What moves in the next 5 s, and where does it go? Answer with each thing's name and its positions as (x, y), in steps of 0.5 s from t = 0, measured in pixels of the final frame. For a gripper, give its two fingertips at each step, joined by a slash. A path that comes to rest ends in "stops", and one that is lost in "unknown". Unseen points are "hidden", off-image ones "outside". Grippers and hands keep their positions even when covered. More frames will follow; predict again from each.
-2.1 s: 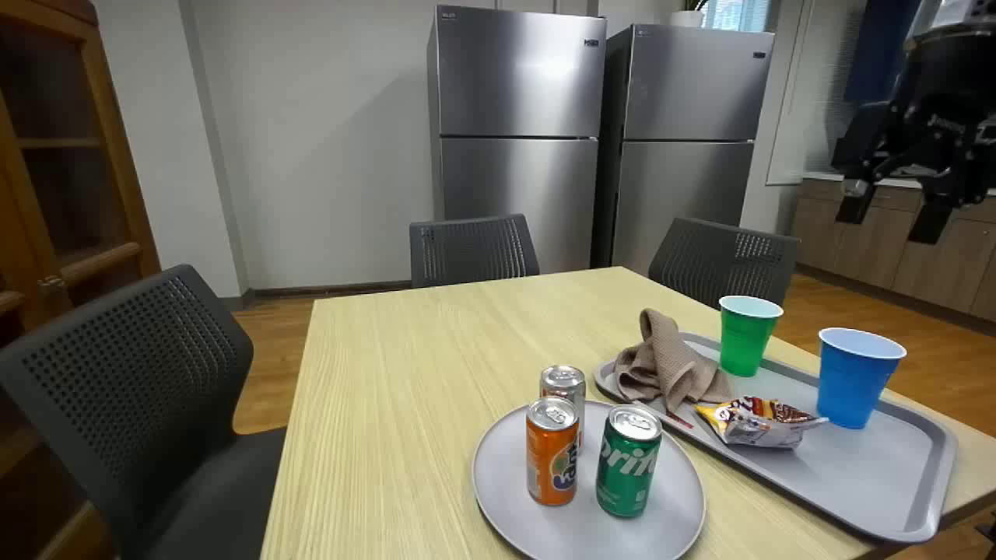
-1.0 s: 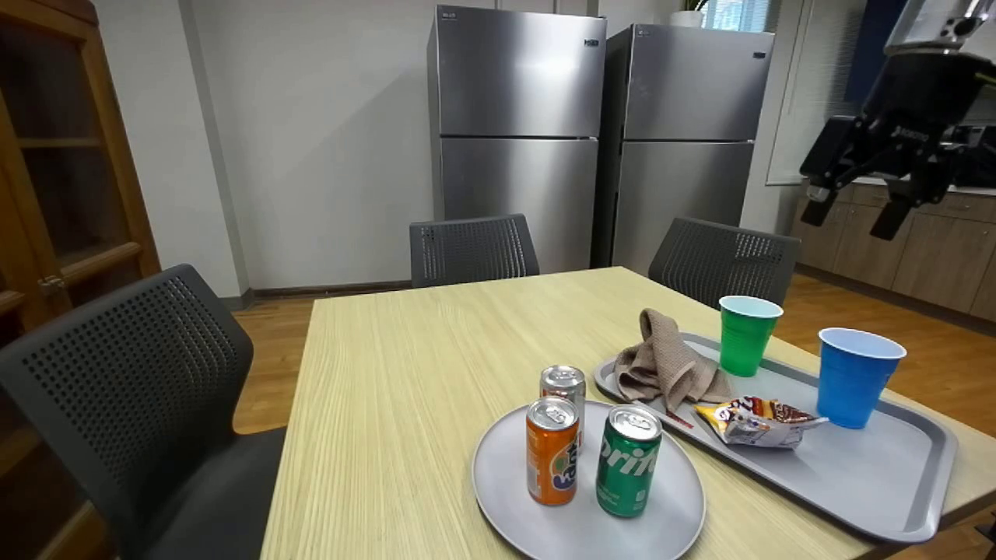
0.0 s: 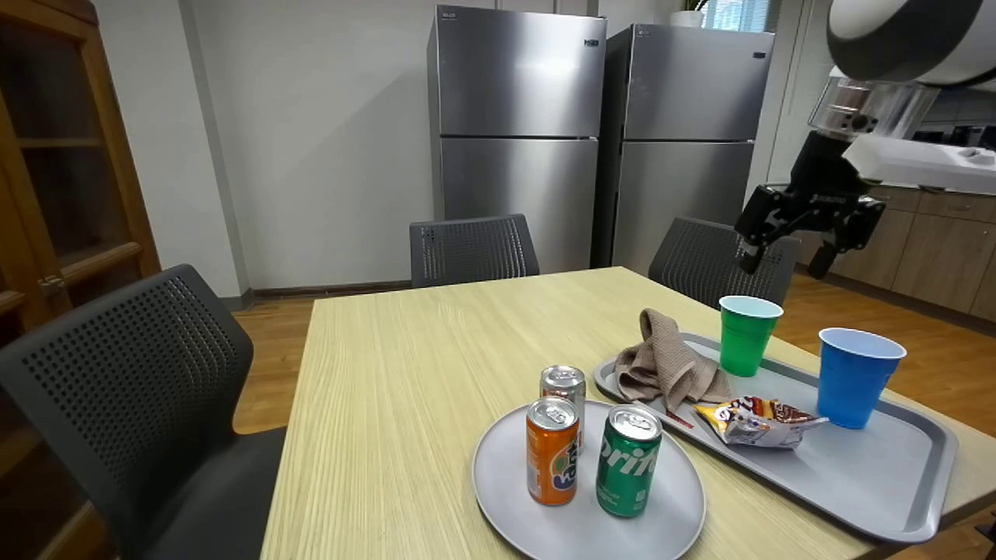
gripper: (811, 275)/(750, 273) (786, 292)/(727, 292) (760, 296)/(703, 296) (737, 301)/(683, 301) (708, 309)/(656, 309) (692, 321)/(642, 322) (686, 331)/(636, 333) (685, 337)/(637, 339) (678, 343)/(645, 344) (663, 343)/(658, 343) (658, 320)/(655, 320)

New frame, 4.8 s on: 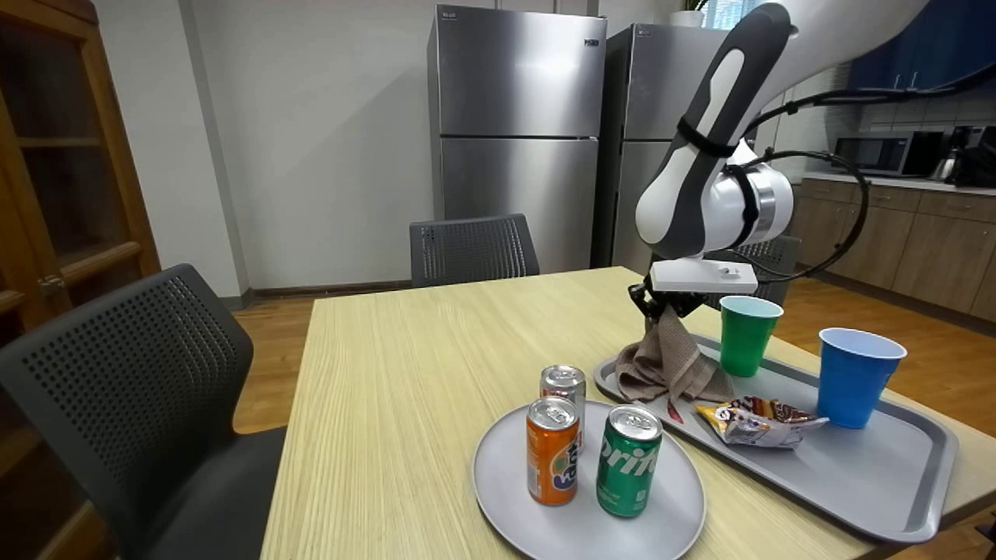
brown cloth towel: (669, 364) (653, 331) (635, 300) (612, 288) (591, 285) (573, 295) (559, 313) (556, 319) stops
gripper: (660, 333)/(657, 333) (654, 294)/(651, 294) (636, 259)/(634, 259) (616, 246)/(614, 246) (595, 241)/(592, 241) (578, 252)/(576, 252) (567, 274)/(565, 274) (568, 293)/(566, 293) (582, 302)/(573, 302) (584, 303)/(551, 302) (586, 284)/(543, 281)

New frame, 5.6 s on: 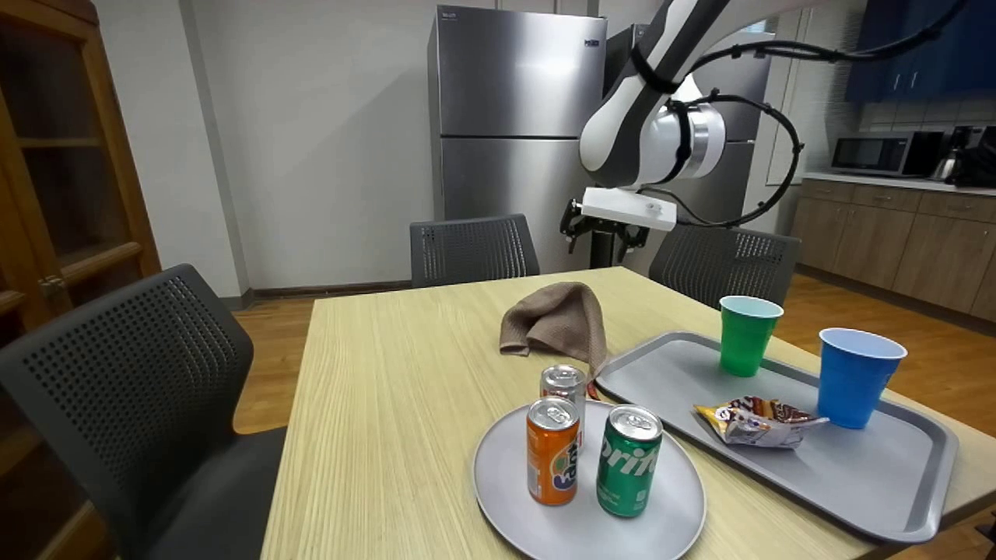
gripper: (617, 259)/(572, 253) (640, 245)/(593, 241) (670, 245)/(622, 244) (700, 252)/(650, 253) (728, 262)/(676, 264) (755, 270)/(702, 273) (763, 282)/(709, 285) (767, 301)/(711, 303) (757, 307)/(702, 308) (746, 310)/(695, 311) (728, 316)/(708, 317)

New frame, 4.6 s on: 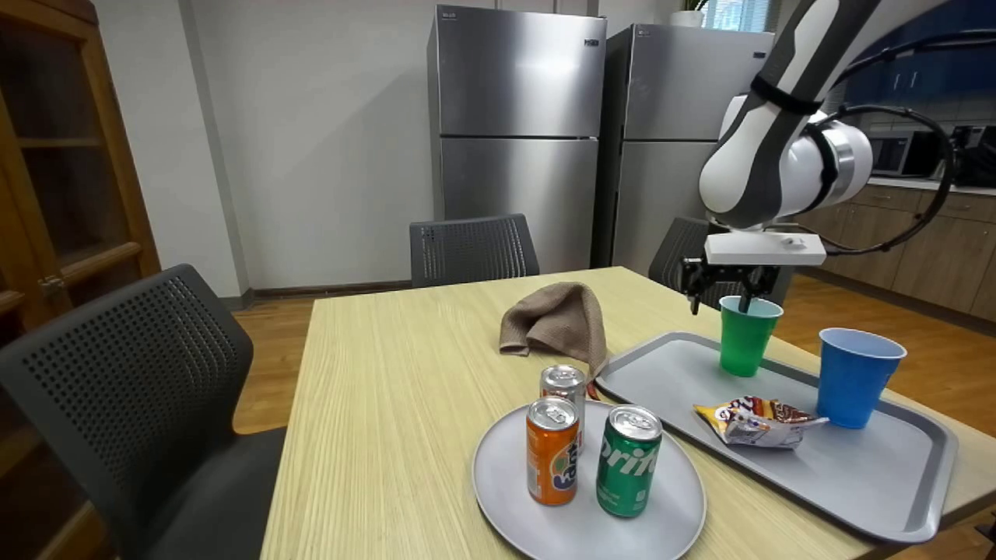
green plastic cup: (745, 334) (745, 334) (744, 328) (745, 317) (748, 302) (744, 288) (736, 286) (733, 291) (730, 295) (727, 301) (725, 304)
gripper: (741, 312)/(696, 313) (726, 316)/(712, 317) (724, 314)/(721, 314) (726, 297)/(723, 297) (731, 283)/(728, 283) (727, 268)/(725, 268) (720, 268)/(717, 268) (716, 275)/(713, 274) (713, 278)/(710, 278) (711, 284)/(709, 284) (715, 287)/(702, 287)

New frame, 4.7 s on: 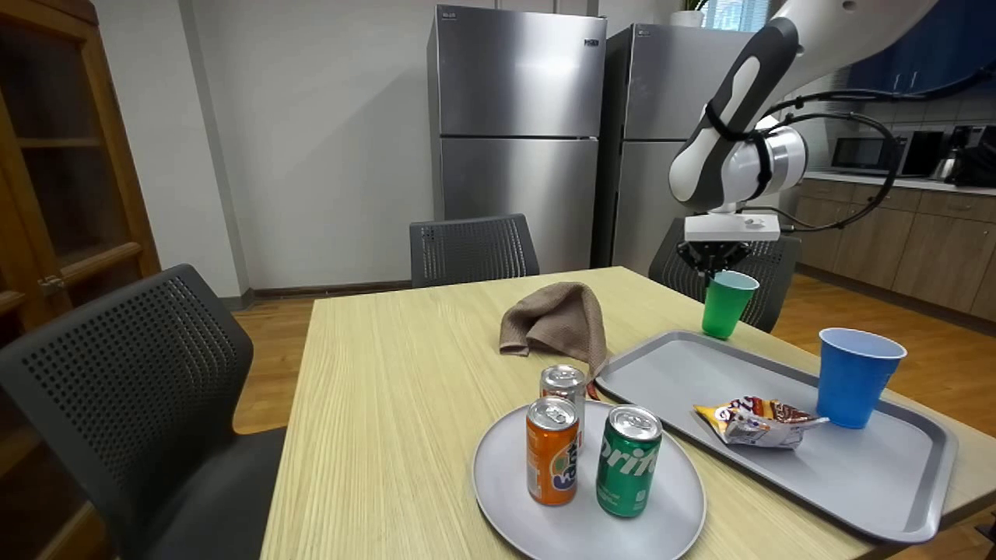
gripper: (710, 286)/(708, 286) (721, 284)/(695, 285) (727, 264)/(681, 265) (732, 249)/(683, 248) (756, 249)/(702, 247) (781, 259)/(723, 257) (810, 273)/(748, 272) (838, 297)/(772, 296) (856, 317)/(788, 316) (855, 338)/(785, 334) (853, 357)/(797, 353)

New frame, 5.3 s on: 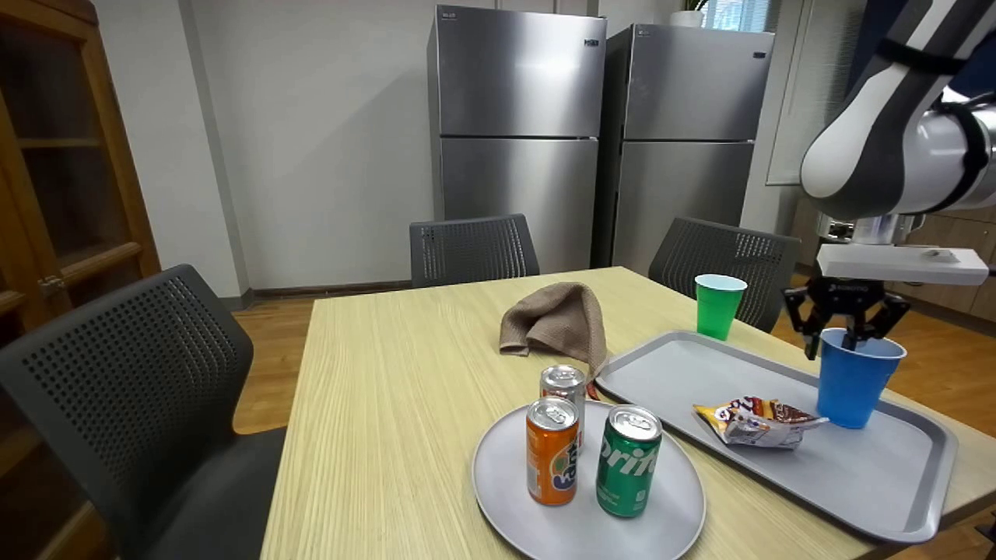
blue plastic cup: (854, 376) (856, 374) (848, 349) (841, 324) (829, 315) (817, 319) (811, 327) (805, 328) stops
gripper: (845, 360)/(812, 358) (829, 355)/(827, 355) (822, 331)/(819, 331) (818, 304)/(816, 304) (806, 297)/(804, 296) (797, 303)/(794, 302) (790, 310)/(788, 310) (786, 314)/(784, 314) (796, 299)/(764, 297) (808, 269)/(751, 264) (809, 262)/(749, 257)

